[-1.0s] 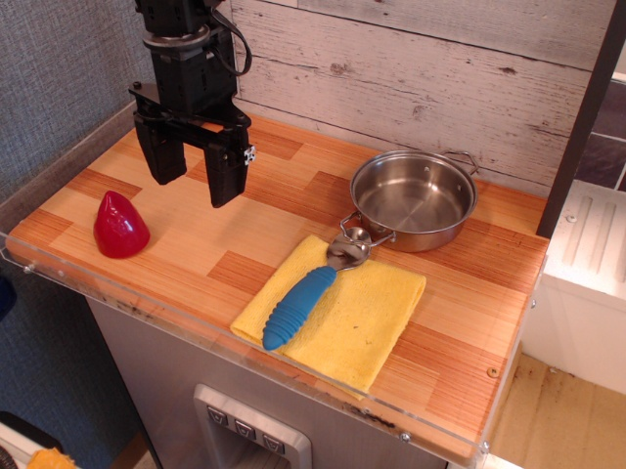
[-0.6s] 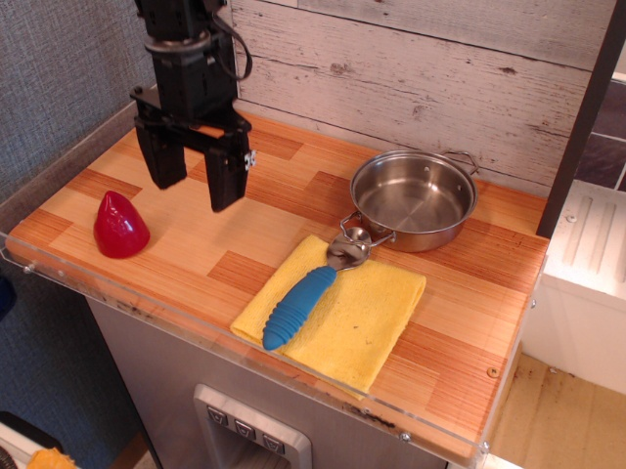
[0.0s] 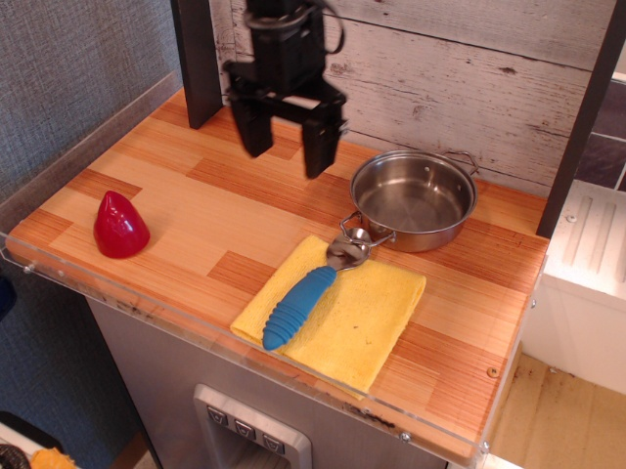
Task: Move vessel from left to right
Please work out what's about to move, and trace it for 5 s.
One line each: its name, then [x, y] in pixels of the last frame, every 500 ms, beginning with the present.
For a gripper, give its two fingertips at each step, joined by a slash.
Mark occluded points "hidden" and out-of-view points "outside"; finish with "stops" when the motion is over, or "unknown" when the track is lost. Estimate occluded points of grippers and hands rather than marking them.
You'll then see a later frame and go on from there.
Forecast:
steel pot with two handles: [413, 200] [413, 200] [413, 200] [417, 202] [436, 212] [417, 159] [284, 126] [234, 144] [233, 152] [225, 155] [224, 155]
black robot gripper: [258, 151]/[317, 173] [291, 167]/[348, 189] [325, 182]/[379, 205] [348, 202]/[387, 222] [371, 207]/[382, 213] [354, 163]/[367, 169] [228, 135]/[242, 142] [179, 146]/[192, 152] [180, 155]/[192, 161] [158, 150]/[195, 159] [155, 112]/[210, 128]

